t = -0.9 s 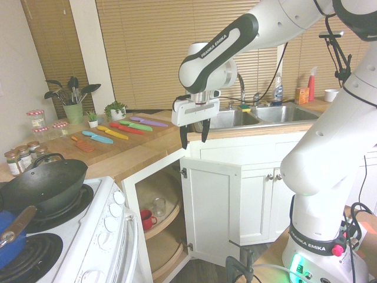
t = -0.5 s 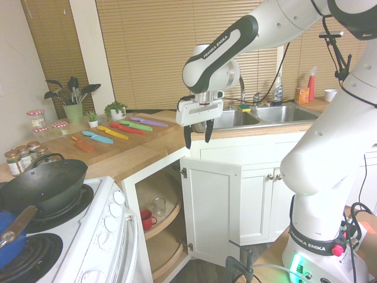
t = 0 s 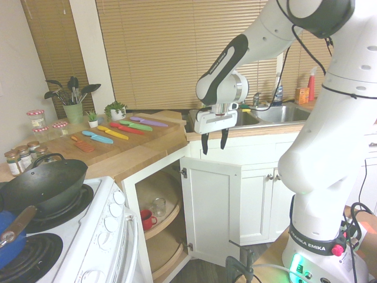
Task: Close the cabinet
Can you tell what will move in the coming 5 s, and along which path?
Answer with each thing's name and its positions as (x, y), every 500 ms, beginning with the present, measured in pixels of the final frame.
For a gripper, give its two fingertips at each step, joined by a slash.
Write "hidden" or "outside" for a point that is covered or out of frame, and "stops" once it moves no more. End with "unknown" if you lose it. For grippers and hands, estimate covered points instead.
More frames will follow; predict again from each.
white cabinet door: (213, 212) (213, 212) (213, 212) (213, 212) (213, 212) (213, 212) (213, 212) (213, 212) (213, 212) (212, 213) (208, 219)
robot gripper: (206, 154)/(222, 149) (216, 154)/(232, 151) (221, 158)/(235, 155) (226, 161)/(239, 159) (231, 165)/(243, 163) (231, 165)/(242, 164) (232, 166)/(240, 165) (232, 167)/(238, 166) (231, 167)/(235, 166) (224, 169)/(227, 167) (217, 175)/(219, 173)

